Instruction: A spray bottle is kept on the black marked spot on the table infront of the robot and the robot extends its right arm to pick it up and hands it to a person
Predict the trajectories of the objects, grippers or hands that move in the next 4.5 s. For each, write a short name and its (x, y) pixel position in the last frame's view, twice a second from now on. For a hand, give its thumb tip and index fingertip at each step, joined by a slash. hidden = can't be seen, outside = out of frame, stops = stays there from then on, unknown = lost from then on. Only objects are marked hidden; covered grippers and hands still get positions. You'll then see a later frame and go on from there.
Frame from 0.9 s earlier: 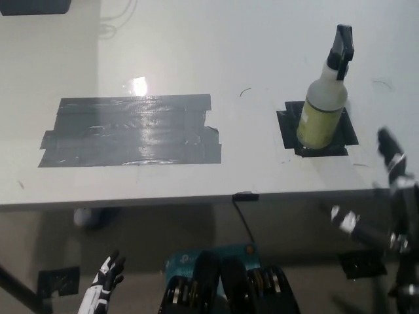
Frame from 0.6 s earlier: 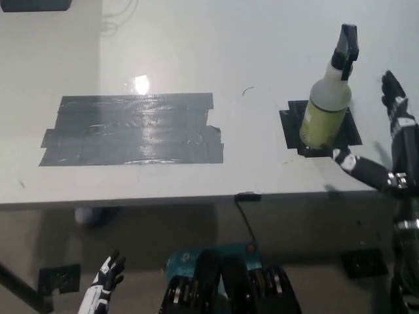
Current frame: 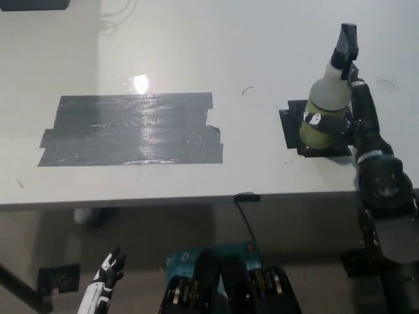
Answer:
spray bottle with green label: (329, 97) (322, 89) (323, 89) (335, 66) (288, 62) (234, 105) (228, 53) (200, 5) hidden hidden
left robot hand: (122, 274)/(125, 256) (124, 273)/(126, 254) (123, 269)/(126, 250) (124, 264)/(126, 245) (124, 264)/(127, 245) (124, 263)/(128, 245) (124, 260)/(129, 242) (125, 257)/(130, 240) (126, 255)/(131, 238) (128, 254)/(134, 236)
right robot hand: (304, 116)/(352, 64) (295, 118)/(338, 67) (295, 120)/(331, 88) (300, 94)/(338, 77) (255, 85)/(298, 71) (211, 120)/(241, 115) (220, 91)/(244, 80) (251, 100)/(278, 59) (308, 189)/(345, 124) (296, 266)/(334, 209)

